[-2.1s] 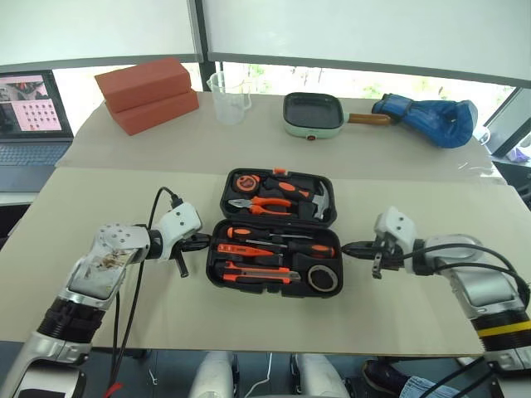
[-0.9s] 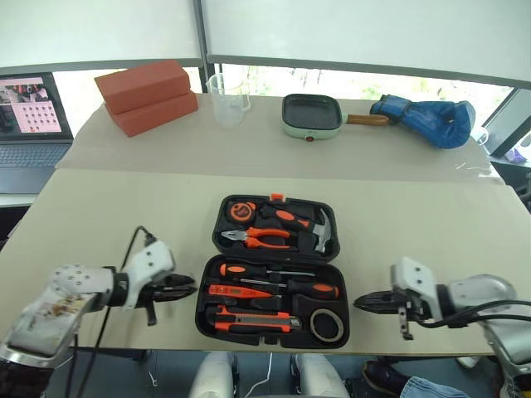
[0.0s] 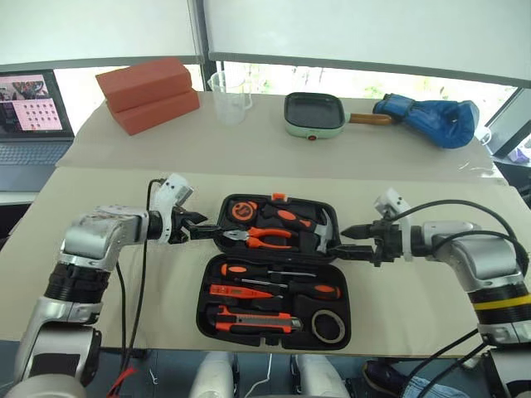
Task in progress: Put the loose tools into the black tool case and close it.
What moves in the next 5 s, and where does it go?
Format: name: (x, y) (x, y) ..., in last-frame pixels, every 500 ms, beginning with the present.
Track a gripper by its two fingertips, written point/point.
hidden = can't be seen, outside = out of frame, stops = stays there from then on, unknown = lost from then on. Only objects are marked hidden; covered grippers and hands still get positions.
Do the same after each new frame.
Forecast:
black tool case with orange latch: (274, 272) (274, 272) (278, 254) (281, 235) (280, 239) (278, 253) (276, 264) (280, 261) (283, 256) stops
left gripper: (208, 218)/(224, 231) (221, 223)/(225, 229) (221, 214)/(223, 219) (221, 205)/(221, 210) (218, 207)/(219, 212) (218, 211)/(219, 214) (224, 208)/(224, 210) (223, 230)/(223, 233) (242, 248)/(242, 252) (267, 251)/(270, 255) (269, 249)/(272, 253)
right gripper: (340, 233)/(327, 251) (338, 236)/(328, 245) (340, 225)/(334, 231) (341, 213)/(340, 218) (344, 223)/(343, 227) (338, 259)/(335, 263) (323, 305)/(322, 309) (332, 287)/(331, 290) (341, 270)/(340, 273) (334, 282)/(334, 284) (325, 291)/(324, 294)

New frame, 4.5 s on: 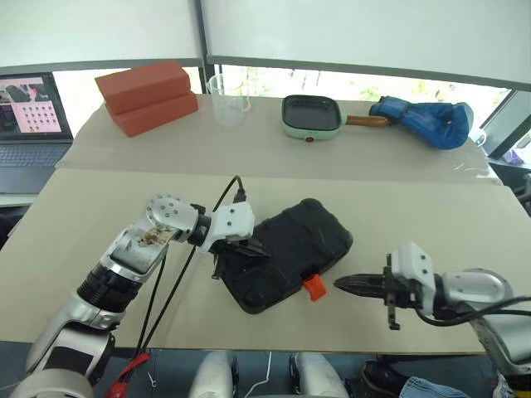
left gripper: (267, 251)/(270, 255) (269, 249)/(272, 253) (272, 247)/(273, 252) (272, 246)/(274, 250) (274, 246)/(276, 250) (277, 247)/(279, 251) stops
right gripper: (334, 282)/(334, 284) (325, 291)/(324, 294) (316, 301)/(315, 304) (307, 292)/(305, 295) (320, 290)/(308, 299) (324, 291)/(305, 305) (320, 291)/(300, 305) (321, 282)/(301, 297) (324, 280)/(305, 295) (323, 281)/(304, 294) (321, 286)/(306, 294)

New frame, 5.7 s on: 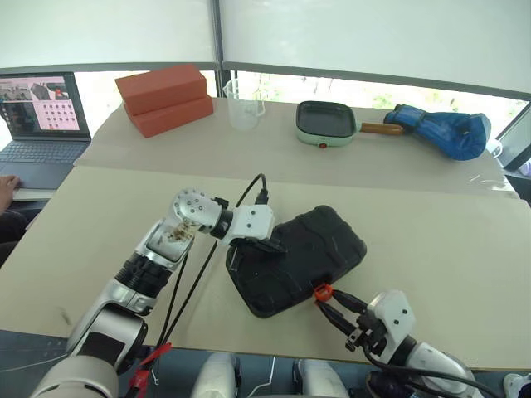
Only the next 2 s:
right gripper: (329, 291)/(316, 301) (327, 293)/(310, 310) (316, 296)/(312, 300) (317, 289)/(313, 293) (326, 284)/(321, 289)

